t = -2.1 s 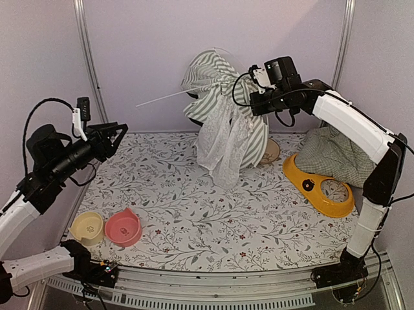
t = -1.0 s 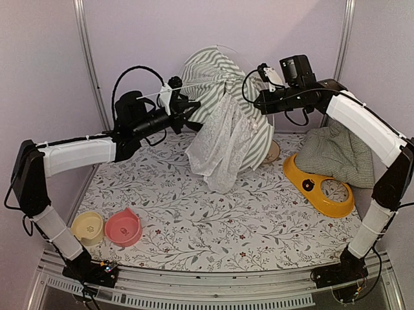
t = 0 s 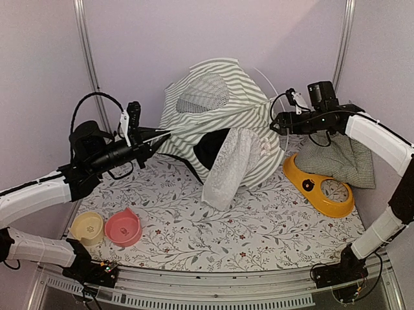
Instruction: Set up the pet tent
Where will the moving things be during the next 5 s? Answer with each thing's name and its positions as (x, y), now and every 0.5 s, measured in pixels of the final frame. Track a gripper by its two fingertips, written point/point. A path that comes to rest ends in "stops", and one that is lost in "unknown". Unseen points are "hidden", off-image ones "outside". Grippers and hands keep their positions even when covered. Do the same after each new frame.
green-and-white striped pet tent: (221, 130) (195, 154) (197, 155) (199, 155) (200, 155) (203, 149) (214, 153) (216, 152) stops
robot's left gripper: (168, 132)/(168, 132) (171, 124)/(171, 125) (173, 129)/(173, 130) (178, 132)/(178, 133) (178, 133)/(179, 133) (177, 134)/(177, 135) (153, 131)/(154, 132) (156, 141)/(156, 141) (150, 145)/(150, 146) (151, 149)/(151, 150) (151, 150)/(152, 151)
robot's right gripper: (272, 126)/(290, 126) (272, 108)/(296, 97) (217, 122)/(231, 90) (168, 139)/(177, 98) (149, 135)/(151, 121) (148, 118)/(148, 117) (177, 110)/(178, 109) (184, 130)/(184, 129) (183, 141)/(183, 141) (184, 143)/(184, 143) (185, 146)/(185, 146)

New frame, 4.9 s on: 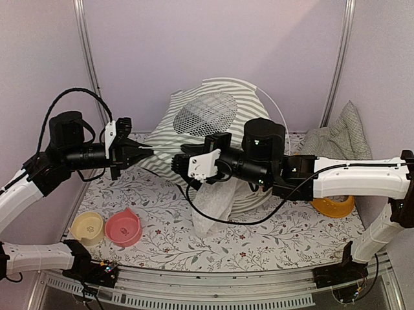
green-and-white striped pet tent: (216, 149) (216, 149) (217, 150) (222, 150) (226, 150) stops
robot's left gripper: (151, 150)/(152, 150) (151, 150)/(151, 151) (153, 153)/(153, 154) (163, 162)/(163, 163) (166, 146)/(172, 164) (135, 134)/(140, 137) (151, 158)/(153, 157) (155, 155)/(156, 153) (158, 152)/(158, 151) (159, 153)/(160, 152) (162, 153)/(162, 153)
robot's right gripper: (185, 146)/(185, 146) (185, 147)/(185, 146) (185, 149)/(185, 149) (189, 155)/(190, 155) (193, 155)/(193, 155) stops

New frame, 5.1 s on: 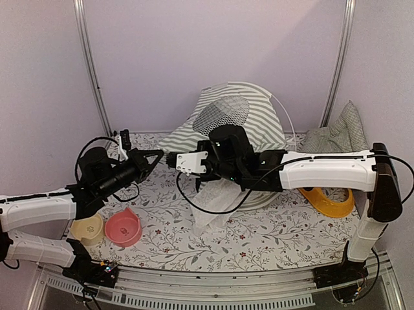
green-and-white striped pet tent: (226, 151) (226, 152) (226, 152) (226, 151) (224, 151) (220, 151) stops
robot's left gripper: (162, 152)/(162, 152) (147, 151)/(149, 147) (143, 151)/(145, 145) (155, 154)/(155, 147) (156, 144)/(156, 144) (148, 145)/(148, 145) (146, 149)/(146, 149) (144, 147)/(144, 147) (143, 147)/(143, 147) (145, 149)/(145, 149) (148, 148)/(148, 148)
robot's right gripper: (192, 153)/(192, 153) (192, 153)/(192, 153) (192, 153)/(192, 153) (191, 153)/(191, 153) (191, 150)/(191, 150) (188, 147)/(188, 147) (187, 149)/(188, 149) (186, 147)/(186, 147) (185, 150)/(185, 150) (186, 152)/(186, 152) (181, 152)/(181, 152)

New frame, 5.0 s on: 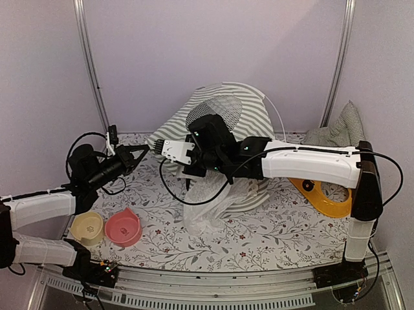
green-and-white striped pet tent: (218, 151) (218, 152) (218, 153) (219, 154) (220, 152) (222, 151) (226, 147) (227, 144) (225, 145) (222, 149) (219, 145)
robot's left gripper: (148, 147)/(148, 147) (149, 145)/(149, 145) (143, 145)/(146, 140) (157, 140)/(158, 139) (167, 142)/(167, 142) (169, 139)/(169, 139) (172, 133)/(172, 133) (171, 132)/(171, 132) (170, 131)/(170, 131) (167, 127)/(167, 127) (156, 128)/(157, 119)
robot's right gripper: (181, 152)/(181, 152) (179, 147)/(179, 146) (180, 144)/(180, 144) (180, 144)/(180, 144) (180, 143)/(180, 143) (179, 146)/(184, 136) (203, 141)/(217, 118) (233, 139)/(246, 113) (216, 126)/(222, 107) (214, 125)/(214, 124) (209, 125)/(209, 124)

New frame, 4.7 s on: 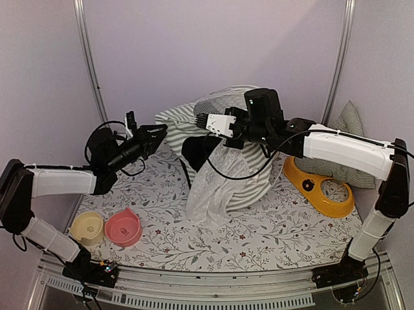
green-and-white striped pet tent: (222, 149) (217, 142) (209, 136) (199, 131) (190, 129) (187, 129) (185, 128) (182, 126) (166, 122) (134, 120) (138, 116)
robot's left gripper: (166, 132)/(167, 126) (153, 124)/(154, 115) (156, 114)/(156, 114) (142, 113)/(142, 113) (133, 110)/(133, 109) (128, 109)/(128, 109) (127, 110)/(127, 109) (125, 107)/(125, 107) (108, 98)/(107, 98) (102, 100)/(102, 100) (104, 96)/(104, 96)
robot's right gripper: (213, 126)/(214, 125) (204, 126)/(205, 125) (200, 133)/(200, 132) (210, 138)/(213, 125) (261, 123)/(279, 97) (252, 149)/(261, 127) (238, 148)/(243, 135) (232, 141)/(233, 139) (243, 125)/(244, 123) (246, 107)/(251, 96) (209, 117)/(215, 100)

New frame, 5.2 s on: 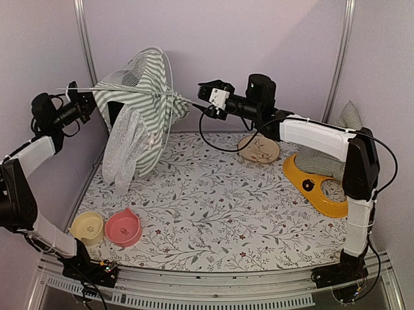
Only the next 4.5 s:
green-and-white striped pet tent: (140, 115) (145, 108) (159, 101) (187, 99) (195, 135) (193, 140) (195, 131) (199, 130) (201, 128) (201, 126)
robot's left gripper: (102, 94)/(102, 93) (99, 91)/(99, 91) (100, 96)/(99, 95) (117, 87)/(117, 87) (136, 118)/(136, 117) (138, 114)/(138, 114) (140, 109)/(140, 109) (143, 112)/(143, 111) (145, 113)/(145, 112) (143, 110)/(143, 109)
robot's right gripper: (194, 105)/(200, 86) (181, 106)/(181, 105) (210, 87)/(210, 86) (244, 68)/(244, 67) (258, 129)/(260, 124) (261, 126)/(274, 103) (179, 122)/(190, 97) (134, 165)/(142, 149) (128, 143)/(129, 141) (137, 149)/(137, 149)

